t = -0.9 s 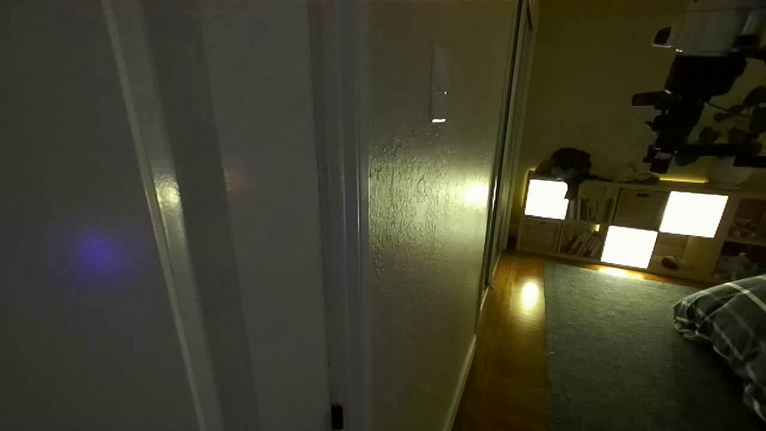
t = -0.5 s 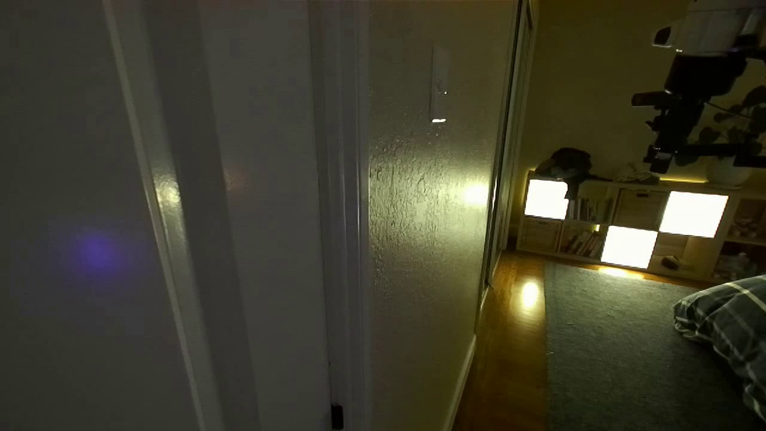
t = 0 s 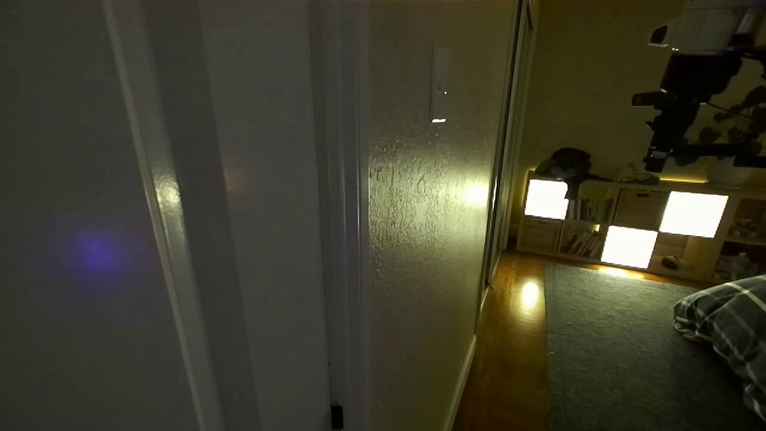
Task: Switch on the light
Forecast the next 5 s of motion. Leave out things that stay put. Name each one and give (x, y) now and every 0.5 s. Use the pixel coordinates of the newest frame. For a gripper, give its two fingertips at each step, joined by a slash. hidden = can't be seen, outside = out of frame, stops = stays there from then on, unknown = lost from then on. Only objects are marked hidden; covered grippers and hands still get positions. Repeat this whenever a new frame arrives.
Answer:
gripper: (664, 156)/(652, 172) (614, 142)/(601, 153) (561, 121)/(547, 126) (551, 120)/(538, 124) (532, 127)/(519, 128) (490, 122)/(481, 121) (459, 111)/(458, 110) (444, 104)/(443, 104) (445, 103)/(444, 103) (447, 98)/(446, 98) (447, 92)/(447, 92)

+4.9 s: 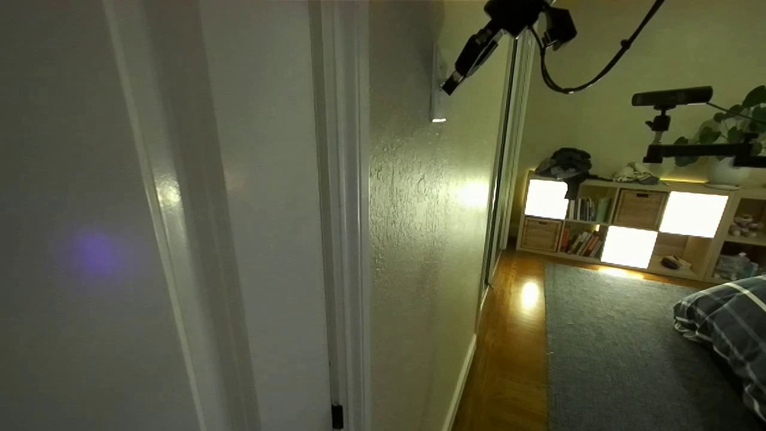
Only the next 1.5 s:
gripper: (446, 92)/(446, 92) (467, 117)/(466, 117) (512, 158)/(510, 159) (530, 169)/(529, 172)

